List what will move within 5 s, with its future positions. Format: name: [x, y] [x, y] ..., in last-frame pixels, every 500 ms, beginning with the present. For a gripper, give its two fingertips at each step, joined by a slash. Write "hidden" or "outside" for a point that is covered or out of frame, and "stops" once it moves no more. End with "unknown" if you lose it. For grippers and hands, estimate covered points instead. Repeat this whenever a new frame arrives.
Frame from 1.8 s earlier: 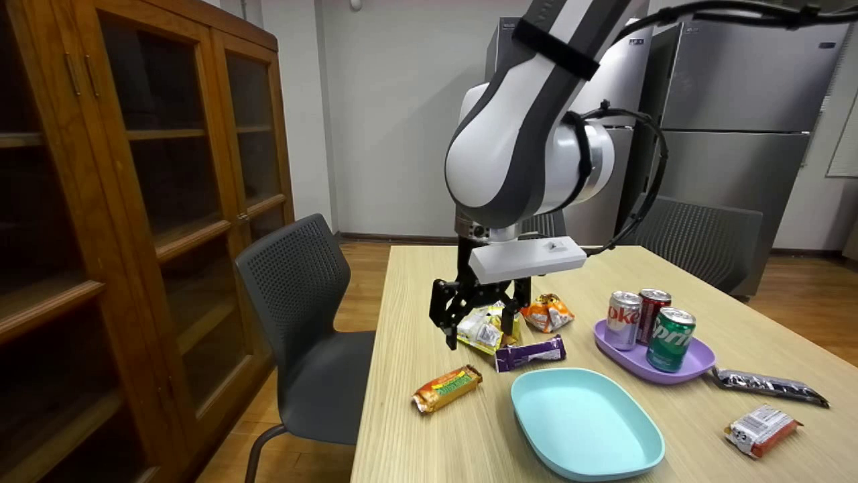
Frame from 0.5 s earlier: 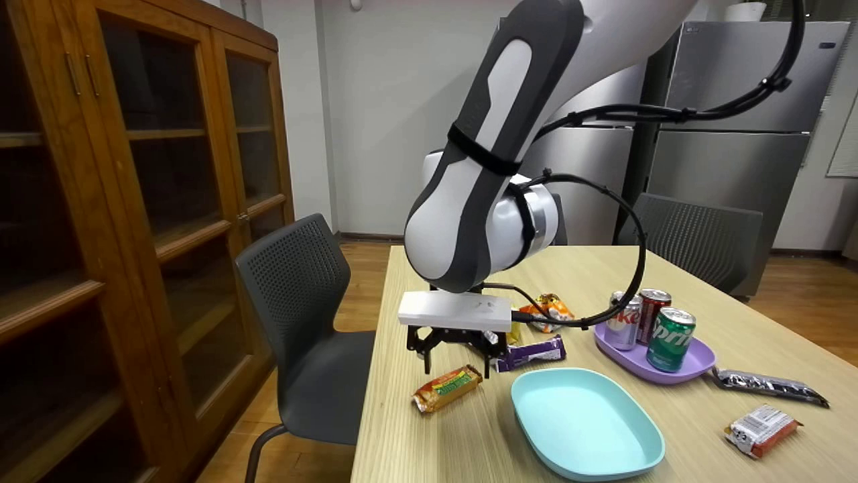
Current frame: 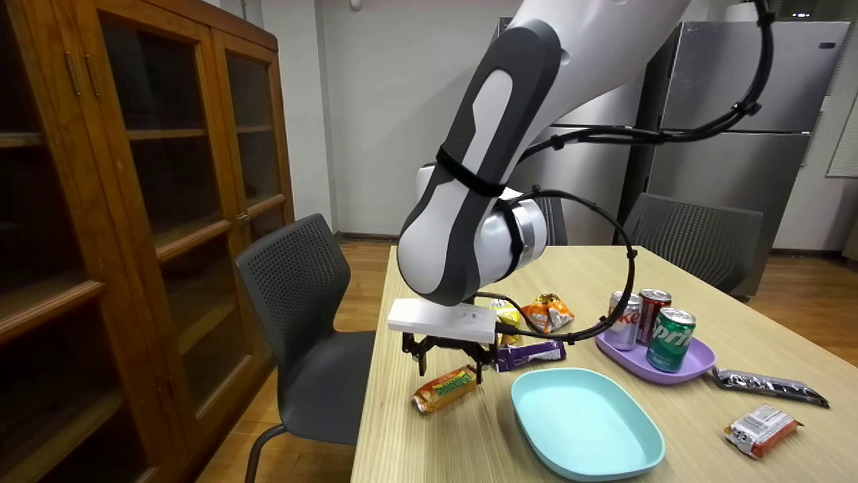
orange and green granola bar: [446, 389] [446, 389] [441, 389] [430, 361] [439, 347] [489, 358] [543, 375] [565, 392] [565, 408] [559, 416] [559, 416]
gripper: [476, 378]/[424, 374] [473, 385]/[422, 379] [462, 389]/[427, 385] [440, 363]/[418, 360] [447, 343]/[424, 340] [497, 356]/[471, 354] [552, 372]/[526, 373] [571, 384]/[546, 386] [568, 398]/[543, 399] [579, 377]/[529, 380] [585, 343]/[533, 345]

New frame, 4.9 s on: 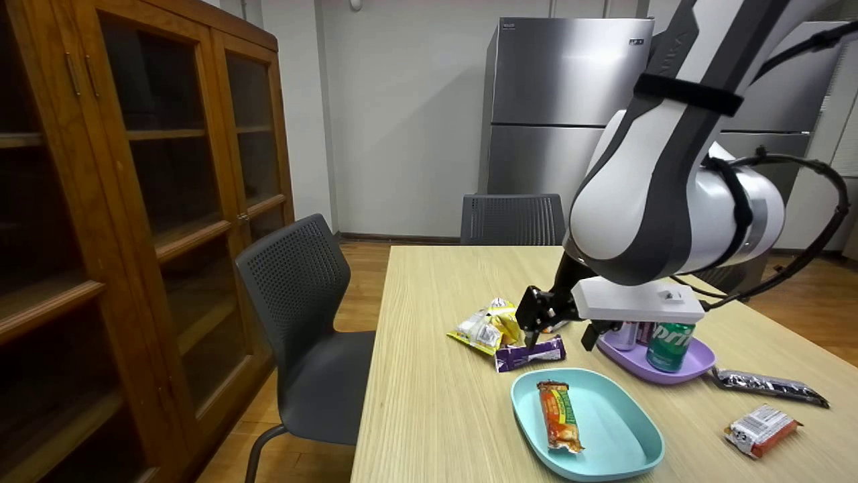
purple snack bar: [530, 354] [530, 354] [530, 354] [530, 354] [530, 354] [530, 354] [530, 354] [530, 354] [529, 354] [522, 351] [513, 347]
gripper: [582, 345]/[530, 347] [626, 342]/[570, 341] [663, 347]/[602, 341] [648, 353]/[589, 343] [602, 351]/[547, 338] [579, 352]/[528, 336] [568, 352]/[520, 335] [555, 352]/[510, 334] [549, 357]/[505, 339] [538, 356]/[509, 344] [520, 331]/[516, 330]

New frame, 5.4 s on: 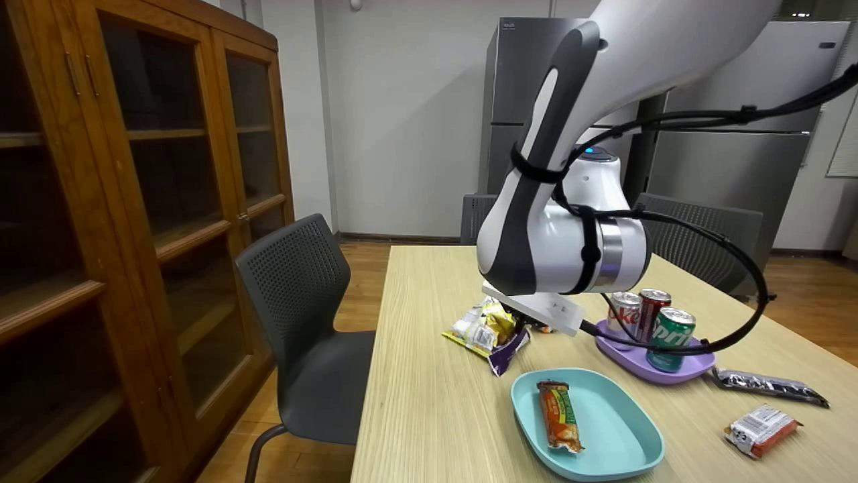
purple snack bar: [509, 349] [509, 349] [509, 349] [509, 349] [509, 349] [509, 349] [509, 348] [509, 348] [516, 346] [534, 356] [551, 366]
gripper: [518, 330]/[517, 330] [530, 344]/[507, 334] [544, 349]/[497, 328] [541, 353]/[496, 332] [538, 359]/[493, 338] [523, 360]/[501, 349] [514, 355]/[506, 352] [512, 353]/[505, 350] [511, 345]/[504, 342] [525, 348]/[517, 345] [554, 367]/[545, 364]

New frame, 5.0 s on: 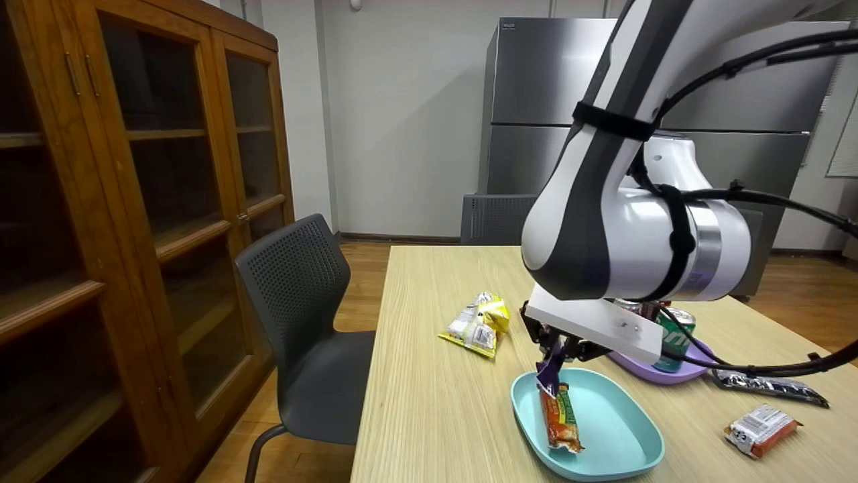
purple snack bar: [551, 366] [586, 386] [587, 405] [591, 427] stops
gripper: [554, 367]/[545, 364] [589, 384]/[579, 382] [588, 401]/[577, 400] [602, 415]/[583, 413] [615, 397]/[561, 396] [599, 360]/[547, 372] [603, 357]/[564, 378] [625, 339]/[589, 359] [664, 335]/[629, 355] [708, 331]/[668, 350] [718, 334]/[676, 352]

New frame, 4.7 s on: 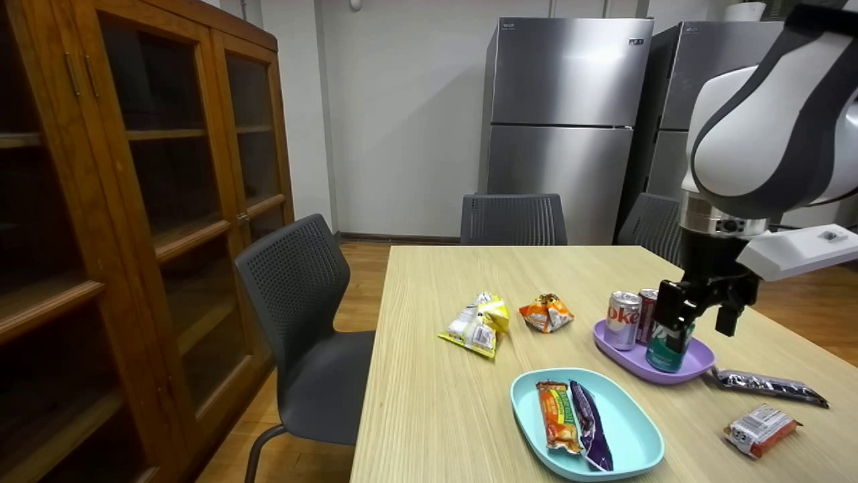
gripper: [719, 333]/[677, 351] [718, 334]/[676, 352] [731, 340]/[681, 352] [765, 350]/[702, 353] [797, 371]/[722, 367] [809, 404]/[728, 389] [806, 429]/[724, 405] [800, 442]/[719, 412] [797, 442]/[723, 414] [769, 433]/[735, 419] [765, 431]/[731, 418]

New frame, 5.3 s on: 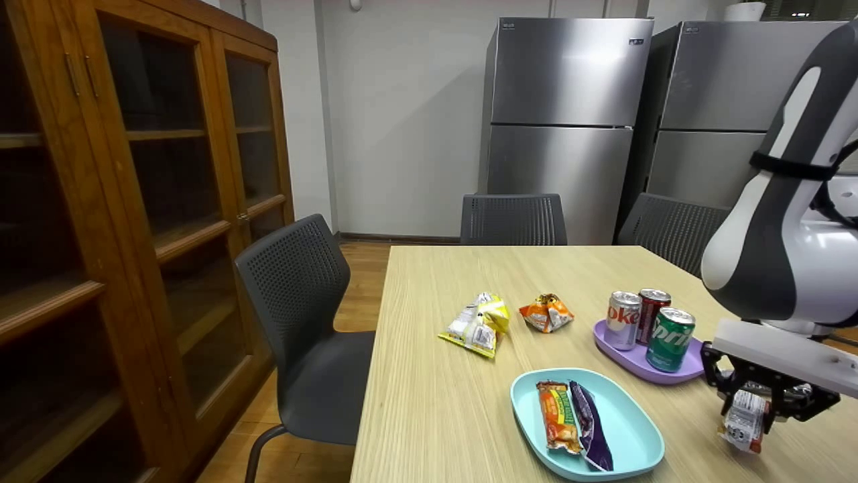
red and white snack bar: [747, 420] [726, 405] [696, 394] [669, 397] [641, 400] [623, 406] [621, 420] [621, 428] stops
gripper: [761, 427]/[727, 414] [747, 410]/[713, 398] [710, 398]/[676, 390] [667, 390]/[635, 383] [649, 394]/[618, 390] [632, 406]/[603, 403] [648, 411]/[599, 411] [680, 388]/[614, 389] [730, 372]/[664, 378] [778, 366]/[712, 372] [826, 352]/[755, 352]

